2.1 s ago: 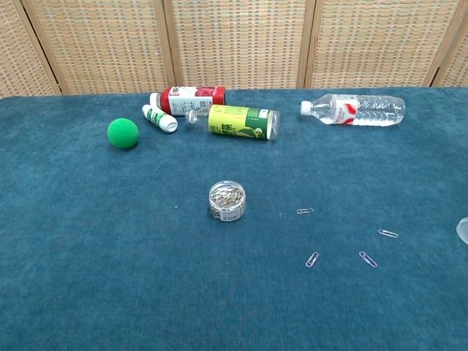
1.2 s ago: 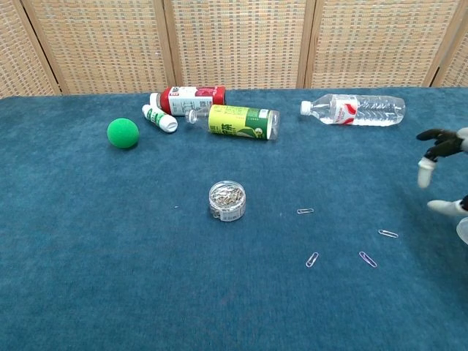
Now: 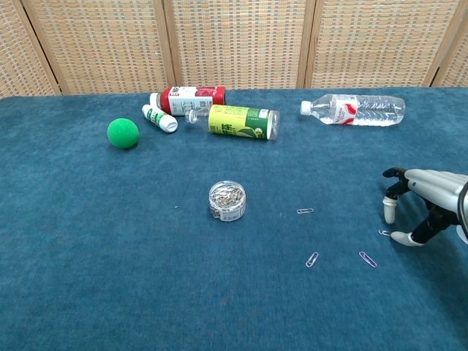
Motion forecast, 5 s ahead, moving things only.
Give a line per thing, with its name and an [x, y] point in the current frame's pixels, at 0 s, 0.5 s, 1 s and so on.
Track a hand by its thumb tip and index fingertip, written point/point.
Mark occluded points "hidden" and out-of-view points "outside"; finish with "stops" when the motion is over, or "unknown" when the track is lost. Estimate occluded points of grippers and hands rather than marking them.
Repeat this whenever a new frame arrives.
silver paper clip: [388, 234] [387, 234] [380, 228] [345, 204] [281, 163] [230, 178] [223, 187] [226, 194] stops
five-fingered robot hand: [392, 235]/[390, 222] [389, 236]/[389, 229] [381, 230]/[380, 227] [346, 206]/[345, 203] [282, 165]/[282, 162] [230, 180]/[230, 177] [223, 189]/[222, 183] [230, 193]/[224, 175] [238, 188]/[230, 165] [273, 185]/[262, 161] [343, 202]/[331, 188]

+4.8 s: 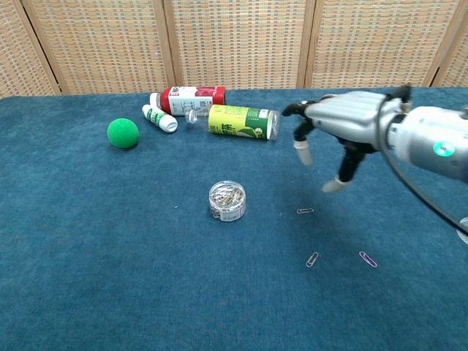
purple-tinted paper clip: [368, 259] [368, 259] [368, 259] [372, 261] [394, 266] [399, 268] [399, 268] [399, 268] [399, 268] [399, 268] [389, 257]
five-fingered robot hand: [323, 189]/[308, 165] [364, 220]/[353, 220] [369, 239]/[356, 255] [379, 245]/[364, 259] [403, 249]/[387, 264] [409, 255]/[381, 243] [401, 264]/[375, 249] [401, 271]/[378, 258] [404, 273]/[383, 263] [404, 275]/[385, 265] [391, 262]/[384, 259]

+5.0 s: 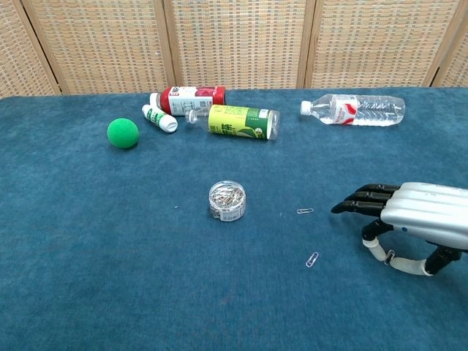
purple-tinted paper clip: [389, 257] [391, 257] [384, 243] [318, 172] [223, 175] [228, 185] [228, 195] stops
five-fingered robot hand: [391, 262]/[384, 259] [390, 261]/[388, 259] [383, 246]/[381, 243] [317, 174]/[315, 170] [222, 178]/[222, 175] [227, 188]/[227, 184] [233, 193]/[222, 178] [248, 188]/[231, 166] [306, 232]/[285, 210] [310, 257]/[293, 241] [305, 266]/[291, 254]

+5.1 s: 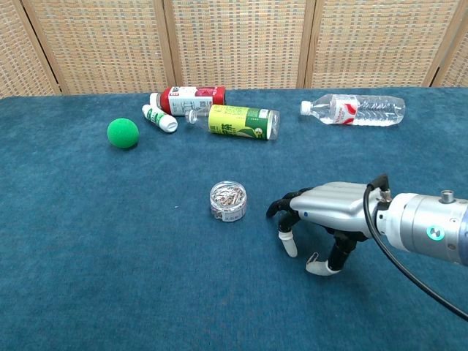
silver paper clip: [312, 260] [312, 260] [312, 260] [310, 259] [309, 258] [305, 253] [302, 248] [301, 237] [292, 209] [247, 177] [225, 181]
five-fingered robot hand: [307, 268]/[294, 256] [317, 267]/[301, 257] [314, 268]/[306, 260] [310, 267]/[305, 259] [308, 265]/[306, 257] [302, 259]/[303, 252] [298, 253]/[299, 246] [297, 242]/[299, 237] [288, 214]/[291, 209] [244, 182]/[247, 177] [223, 186]/[224, 180]

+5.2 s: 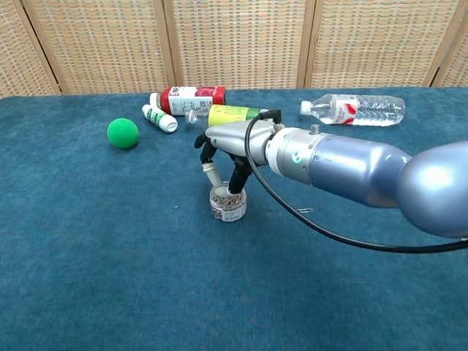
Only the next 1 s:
silver paper clip: [219, 186] [222, 195] [222, 195]
five-fingered robot hand: [216, 191]/[218, 185] [222, 190]/[211, 178] [232, 168]/[219, 151]

